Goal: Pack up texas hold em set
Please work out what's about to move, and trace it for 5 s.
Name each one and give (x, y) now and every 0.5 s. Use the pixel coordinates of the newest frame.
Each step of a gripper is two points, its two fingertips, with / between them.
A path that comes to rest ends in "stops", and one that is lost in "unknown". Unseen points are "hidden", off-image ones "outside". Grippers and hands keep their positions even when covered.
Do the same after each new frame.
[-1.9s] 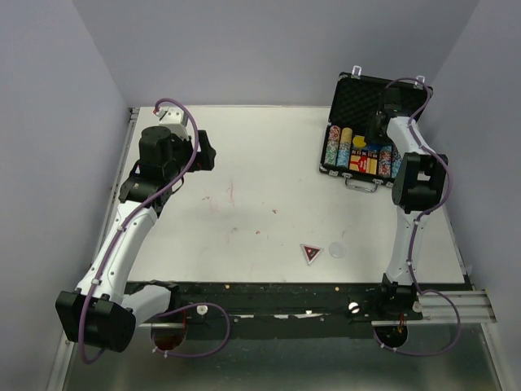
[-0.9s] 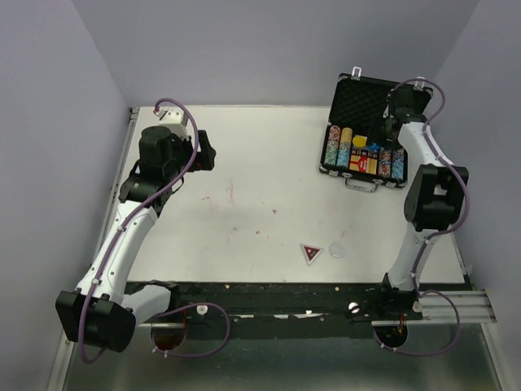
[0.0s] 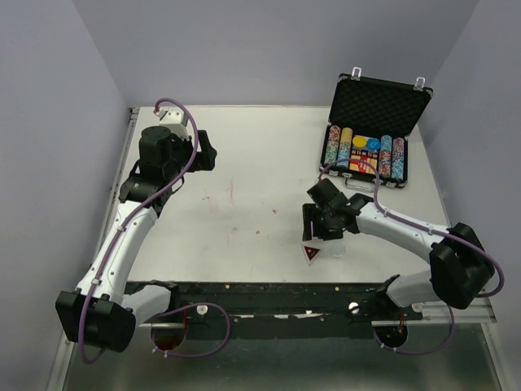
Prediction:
red triangular all-in button: (311, 253) (311, 253) (311, 253) (311, 253) (311, 253) (314, 245) (329, 208) (343, 171) (353, 161) (361, 157) (360, 158)
robot's right gripper: (305, 238)/(324, 237) (305, 247)/(325, 246) (304, 251)/(324, 249) (303, 251)/(325, 248) (303, 251)/(325, 248) (305, 251)/(324, 248) (306, 242)/(323, 239) (336, 168)/(353, 171) (353, 151)/(368, 155) (353, 157)/(369, 160) (352, 159)/(368, 162)

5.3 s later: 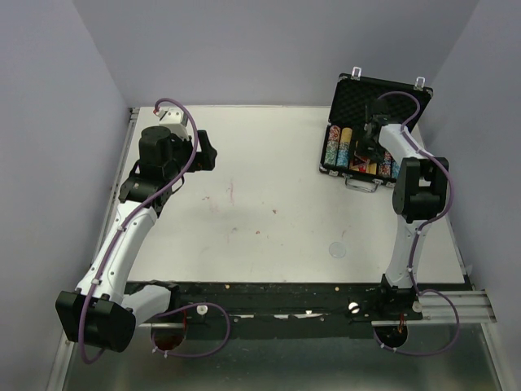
clear round dealer button: (337, 249) (337, 249) (337, 249) (337, 249) (337, 249) (337, 249) (337, 249) (337, 249) (336, 247) (336, 225) (360, 171)
robot's right gripper: (351, 159)/(369, 163) (351, 157)/(370, 161) (345, 159)/(366, 162) (329, 222)/(352, 226) (332, 245)/(353, 250) (326, 246)/(345, 251) (327, 248)/(346, 253) (328, 249)/(345, 253) (330, 249)/(344, 253) (330, 223)/(343, 226) (362, 163)/(374, 167)

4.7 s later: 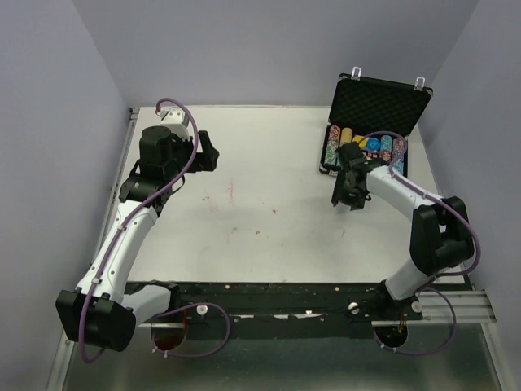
clear round dealer button: (342, 207) (370, 153) (374, 159) (373, 160) (372, 159) (372, 159) (372, 159) (372, 159) (372, 159) (372, 159) hidden
robot's right gripper: (338, 204)/(351, 208) (367, 154)/(379, 158) (372, 161)/(384, 164) (371, 162)/(384, 166) (370, 158)/(382, 162) (369, 150)/(381, 153) (367, 156)/(379, 159) (362, 154)/(380, 159) (381, 118)/(402, 123) (394, 70)/(409, 78) (379, 73)/(391, 80)

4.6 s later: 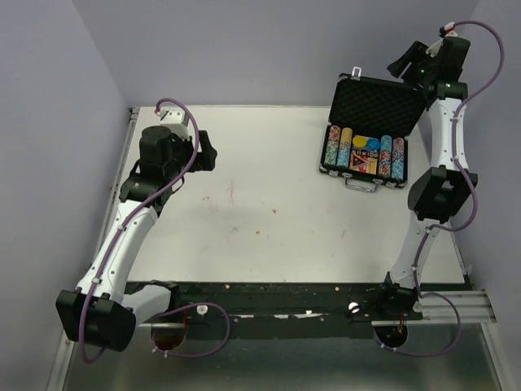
black poker chip case: (372, 131) (370, 139) (368, 147) (366, 155) stops
robot's right gripper: (389, 68)/(403, 75) (379, 74)/(392, 80) (376, 103)/(390, 109) (380, 128)/(395, 135) (393, 173)/(401, 178) (394, 170)/(401, 174) (391, 178)/(397, 182) (388, 188)/(393, 192) (384, 194)/(389, 197) (394, 169)/(398, 172) (389, 182)/(393, 185)

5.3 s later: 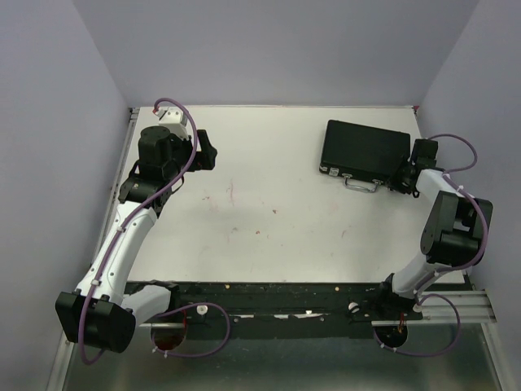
robot's right gripper: (388, 185)/(392, 187) (388, 185)/(391, 187) (384, 181)/(390, 184) (379, 179)/(390, 183) (377, 183)/(387, 188) (386, 165)/(396, 170) (387, 166)/(394, 170) (387, 165)/(395, 169) (350, 158)/(354, 160) (335, 167)/(338, 168) (334, 169)/(336, 170)

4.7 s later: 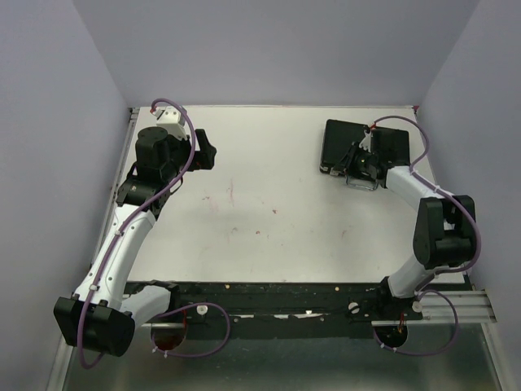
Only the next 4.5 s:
robot's right gripper: (334, 169)/(337, 170) (334, 169)/(336, 170) (333, 167)/(335, 168) (335, 169)/(336, 170) (334, 179)/(336, 180) (337, 180)/(339, 181) (340, 143)/(342, 143) (337, 155)/(339, 156) (345, 148)/(357, 152) (374, 129)/(390, 134)

